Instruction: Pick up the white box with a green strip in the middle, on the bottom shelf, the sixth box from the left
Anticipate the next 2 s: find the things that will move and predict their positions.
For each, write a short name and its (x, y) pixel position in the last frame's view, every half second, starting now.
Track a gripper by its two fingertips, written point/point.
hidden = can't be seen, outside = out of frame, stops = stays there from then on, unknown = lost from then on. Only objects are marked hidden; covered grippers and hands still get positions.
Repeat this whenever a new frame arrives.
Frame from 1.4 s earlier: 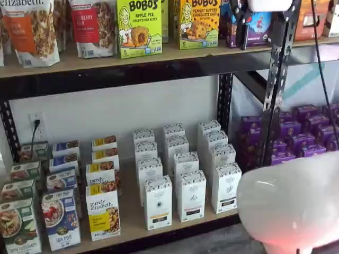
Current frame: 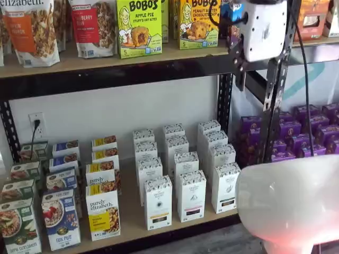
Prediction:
white gripper with black fingers: (242, 91)/(275, 87) (238, 124)/(269, 120) (235, 154)/(263, 150) (231, 174)/(257, 171) (225, 181)/(251, 181)

